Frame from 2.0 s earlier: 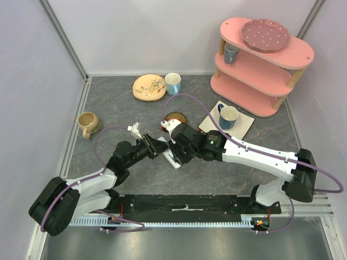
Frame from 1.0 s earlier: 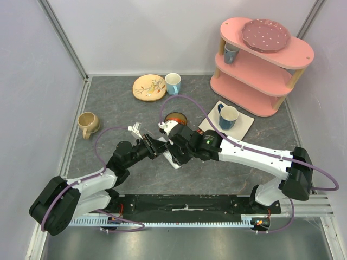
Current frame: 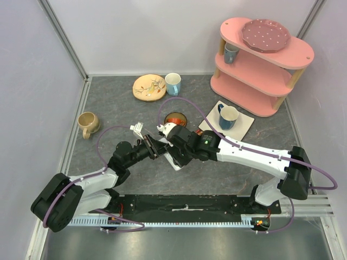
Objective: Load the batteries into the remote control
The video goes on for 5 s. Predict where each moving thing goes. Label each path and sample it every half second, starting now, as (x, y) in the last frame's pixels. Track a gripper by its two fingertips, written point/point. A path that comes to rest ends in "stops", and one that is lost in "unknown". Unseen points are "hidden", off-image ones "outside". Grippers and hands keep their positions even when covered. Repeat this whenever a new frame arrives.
robot's right gripper: (176, 161)/(179, 158) (176, 161)/(179, 158) (177, 161)/(180, 158) (177, 161)/(180, 158) (177, 161)/(180, 158) (175, 161)/(180, 156) (174, 162)/(183, 154) (174, 162)/(184, 153) (174, 162)/(185, 153) (169, 159)/(180, 150) (171, 147)/(184, 138)

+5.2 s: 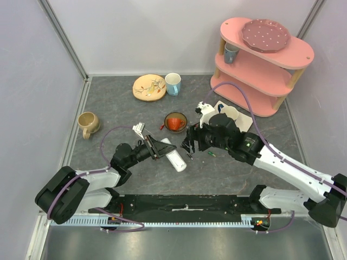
robot's right gripper: (180, 145)/(193, 139) (180, 154)/(189, 149) (178, 160)/(184, 155) (177, 163)/(182, 159) (177, 164)/(181, 161) (176, 163)/(179, 161) (174, 163)/(176, 161) stops

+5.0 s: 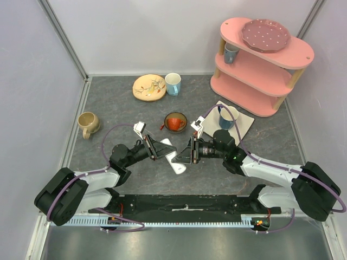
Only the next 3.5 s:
white remote control: (173, 156) (173, 157) (178, 154) hidden (227, 152) (222, 156) (218, 159) (215, 161)
robot's left gripper: (176, 148)/(176, 148) (176, 148)/(176, 148) (168, 141)/(170, 138) (155, 146)/(159, 141) (157, 154)/(162, 148) (158, 156)/(163, 151) (158, 158)/(163, 153) (158, 159)/(163, 153)
robot's right gripper: (172, 161)/(174, 160) (173, 162)/(173, 161) (179, 157)/(181, 156) (227, 145)/(229, 144) (232, 157)/(234, 156) (223, 162)/(226, 162) (219, 168)/(223, 165) (213, 172)/(222, 167)

